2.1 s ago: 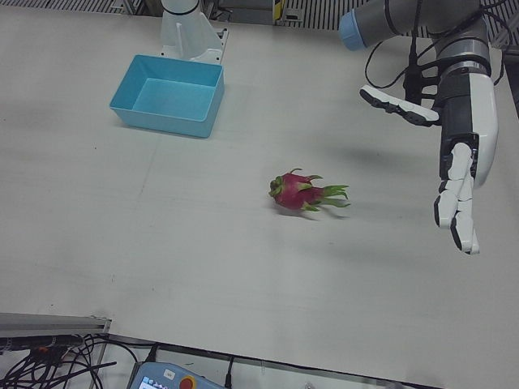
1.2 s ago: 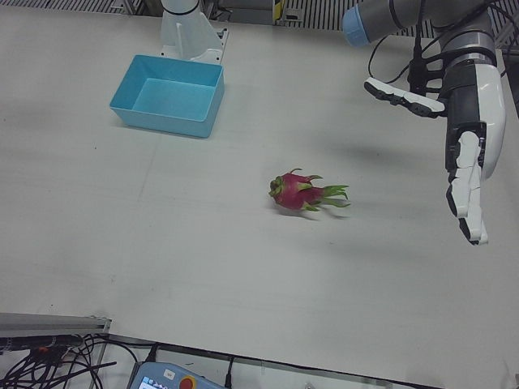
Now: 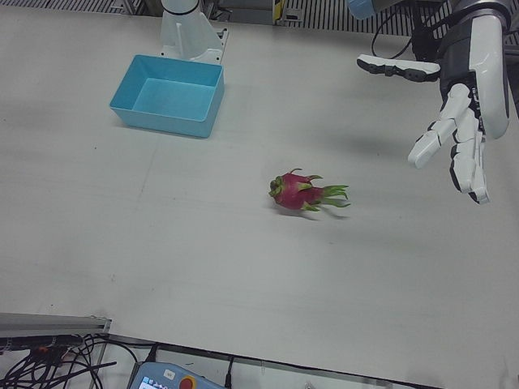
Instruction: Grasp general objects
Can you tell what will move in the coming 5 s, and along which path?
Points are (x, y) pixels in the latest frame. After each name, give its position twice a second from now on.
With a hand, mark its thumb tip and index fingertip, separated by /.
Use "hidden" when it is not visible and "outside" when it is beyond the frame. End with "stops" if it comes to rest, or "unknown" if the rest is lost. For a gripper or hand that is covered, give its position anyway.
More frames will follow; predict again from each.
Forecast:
five-fingered robot hand: (359, 61)/(414, 164) (347, 73)/(368, 160) (334, 86)/(322, 156) (322, 98)/(289, 166) (312, 112)/(279, 198) (308, 126)/(273, 208) (306, 135)/(271, 214) (314, 127)/(285, 203) (318, 118)/(287, 186) (320, 109)/(285, 168) (319, 104)/(288, 164)

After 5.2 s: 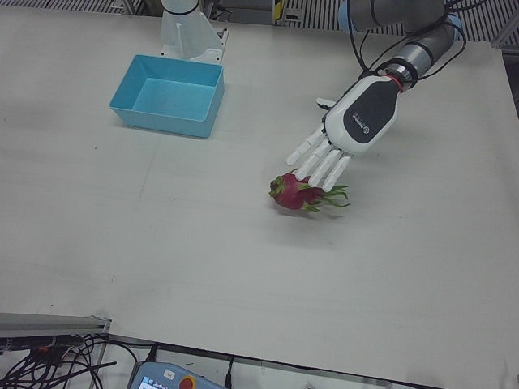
five-fingered robot hand: (318, 101)/(289, 163) (309, 116)/(283, 181) (299, 131)/(278, 199) (291, 145)/(273, 216) (288, 147)/(274, 217) (286, 148)/(276, 218) (283, 151)/(277, 220) (280, 154)/(277, 221) (277, 156)/(277, 223) (279, 155)/(276, 219) (281, 153)/(274, 215)

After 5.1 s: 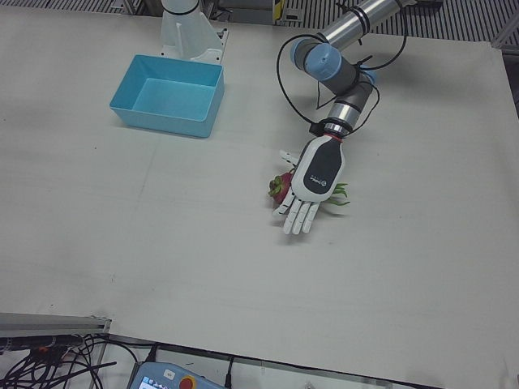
five-fingered robot hand: (281, 153)/(274, 214) (280, 157)/(274, 214) (278, 162)/(275, 215) (277, 166)/(275, 215) (277, 169)/(275, 214) (277, 172)/(275, 213) (276, 173)/(275, 213) (274, 172)/(276, 213) (271, 170)/(276, 212) (280, 159)/(284, 204) (292, 144)/(293, 194)

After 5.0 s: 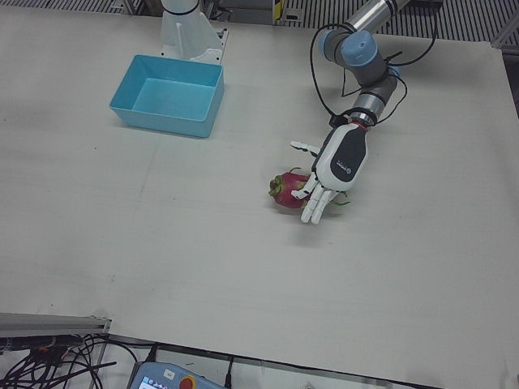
dragon fruit: (302, 190) (302, 190) (302, 190) (302, 190) (302, 190) (302, 190) (302, 190) (297, 188) (289, 183) (272, 169) (241, 146)
five-fingered robot hand: (292, 144)/(293, 194) (293, 145)/(293, 192) (294, 145)/(293, 190) (293, 152)/(289, 193) (292, 164)/(282, 201) (294, 168)/(288, 206) (297, 172)/(293, 211) (289, 170)/(289, 209) (280, 164)/(280, 203) (266, 146)/(261, 188) (238, 123)/(227, 164)

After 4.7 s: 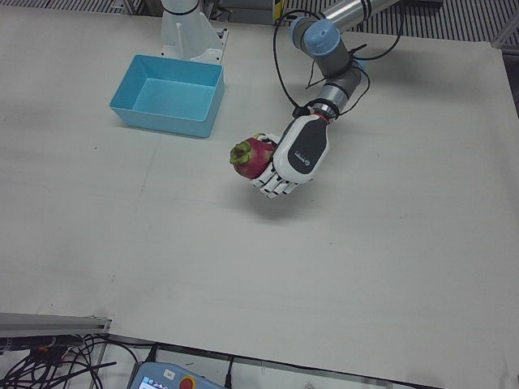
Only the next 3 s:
dragon fruit: (264, 162) (222, 132) (180, 103) (151, 84) (150, 87) (149, 88) (144, 81)
five-fingered robot hand: (259, 138)/(252, 182) (220, 111)/(206, 148) (180, 84)/(159, 115) (151, 66)/(124, 91) (142, 67)/(111, 86) (137, 69)/(101, 84) (151, 83)/(112, 101)

